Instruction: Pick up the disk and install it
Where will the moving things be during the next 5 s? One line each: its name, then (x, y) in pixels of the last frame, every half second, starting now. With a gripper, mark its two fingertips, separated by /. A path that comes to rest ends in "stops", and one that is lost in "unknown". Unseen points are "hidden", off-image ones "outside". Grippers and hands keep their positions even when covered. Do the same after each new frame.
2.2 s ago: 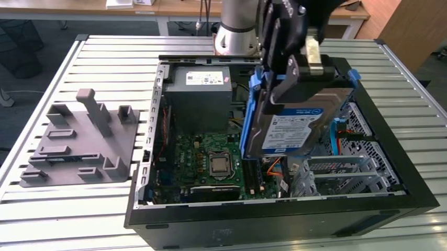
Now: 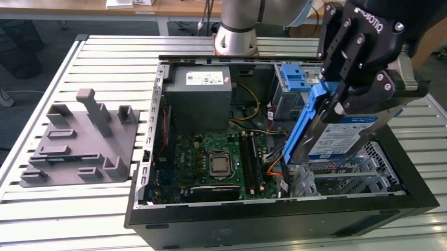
hard drive in blue caddy: (339, 122) (354, 124) (364, 127) (367, 131) (368, 133) (368, 135) (369, 136) (363, 142) (355, 152) (346, 161) (337, 171)
gripper: (319, 101)/(326, 118) (335, 104)/(343, 120) (348, 105)/(357, 122) (350, 110)/(359, 126) (352, 113)/(361, 130) (352, 114)/(360, 131) (351, 115)/(360, 132) (351, 115)/(359, 133) (347, 118)/(357, 139) (344, 123)/(354, 143) (344, 132)/(348, 141)

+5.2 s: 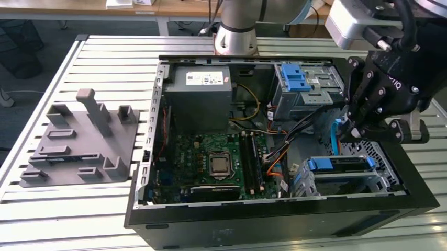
gripper: (344, 136)/(346, 141) (342, 142)/(342, 142) (340, 145)/(340, 146) (339, 146)/(339, 147) (340, 146)/(340, 146) (349, 144)/(349, 144) (355, 139)/(355, 139) (358, 135)/(358, 135) (357, 135)/(357, 136) (354, 133)/(356, 137) (354, 131)/(357, 138)

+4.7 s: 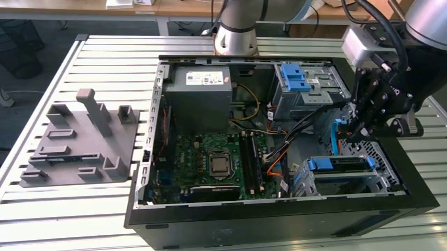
red and black power cable: (351, 135) (351, 135) (351, 135) (350, 136) (350, 137) (350, 140) (351, 142) (350, 144) stops
gripper: (353, 132)/(356, 137) (354, 131)/(358, 139) (353, 133)/(356, 141) (353, 135)/(356, 142) (356, 137)/(358, 140) (358, 140)/(360, 144) (358, 146)/(359, 150) (355, 149)/(356, 152) (355, 151)/(357, 154) stops

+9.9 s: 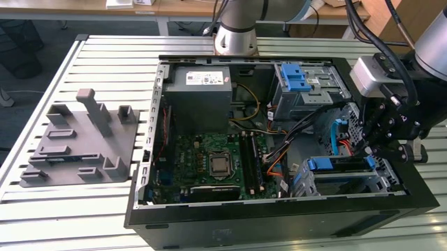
gripper: (360, 153)/(360, 154) (360, 153)/(360, 154) (351, 154)/(351, 154) (349, 153)/(350, 153) (354, 146)/(354, 146) (346, 145)/(346, 145) (347, 139)/(347, 139) (350, 130)/(350, 130) (346, 121)/(346, 121) (344, 120)/(344, 120) (341, 120)/(342, 123)

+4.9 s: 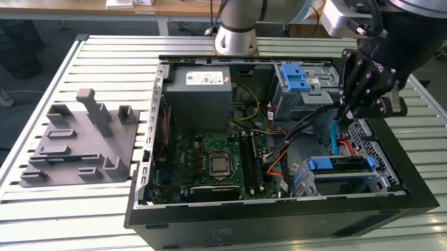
gripper: (341, 120)/(343, 124) (338, 118)/(340, 122) (338, 119)/(341, 126) (341, 123)/(344, 130) (342, 124)/(345, 131) (341, 126)/(345, 133) (341, 129)/(343, 133) (343, 129)/(345, 132) (342, 131)/(344, 134) (344, 138)/(346, 141) (345, 143)/(347, 146)

